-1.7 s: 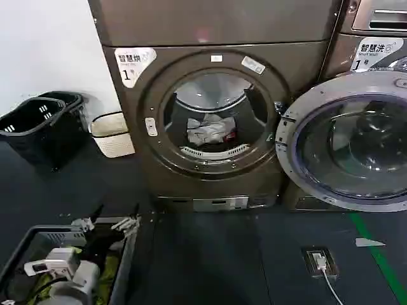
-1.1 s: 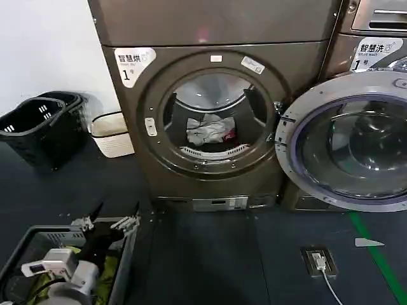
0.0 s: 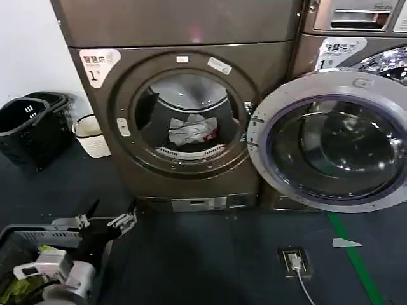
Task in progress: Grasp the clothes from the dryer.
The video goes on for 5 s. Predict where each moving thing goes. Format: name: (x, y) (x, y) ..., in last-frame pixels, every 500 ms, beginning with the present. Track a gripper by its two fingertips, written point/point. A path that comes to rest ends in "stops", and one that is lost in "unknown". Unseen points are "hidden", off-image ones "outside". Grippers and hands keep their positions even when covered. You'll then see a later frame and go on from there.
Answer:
grey garment with red patch: (193, 130) (184, 130) (176, 130) (177, 131) (177, 135) (176, 141) (176, 146) (175, 152) (174, 159) (172, 166) (169, 177)

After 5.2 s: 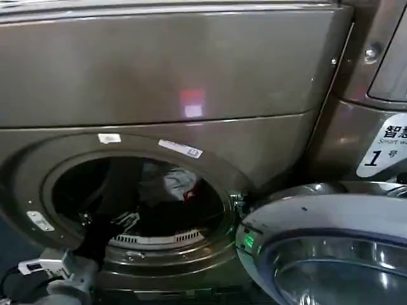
grey garment with red patch: (168, 182) (169, 181) (169, 180) (169, 180) (169, 180) (169, 180) (169, 180) (169, 180) (170, 180) (170, 180) (170, 174)
left gripper: (100, 195)/(137, 195) (113, 172)/(146, 172) (130, 154)/(158, 156) (144, 146)/(170, 150) (149, 149)/(174, 152) (153, 162)/(176, 164) (155, 172)/(177, 175) (157, 179)/(178, 182) (161, 179)/(176, 181) (166, 178)/(174, 180) (167, 169)/(172, 170)

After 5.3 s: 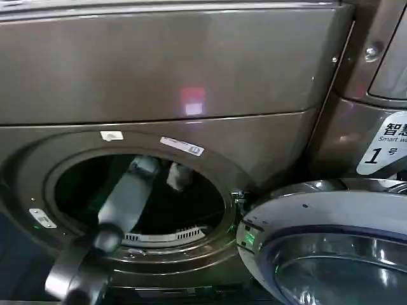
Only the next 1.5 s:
grey garment with red patch: (169, 167) (159, 155) (151, 163) (151, 169)
left gripper: (166, 159)/(171, 161) (157, 146)/(162, 147) (144, 151)/(149, 152) (143, 156)/(149, 156)

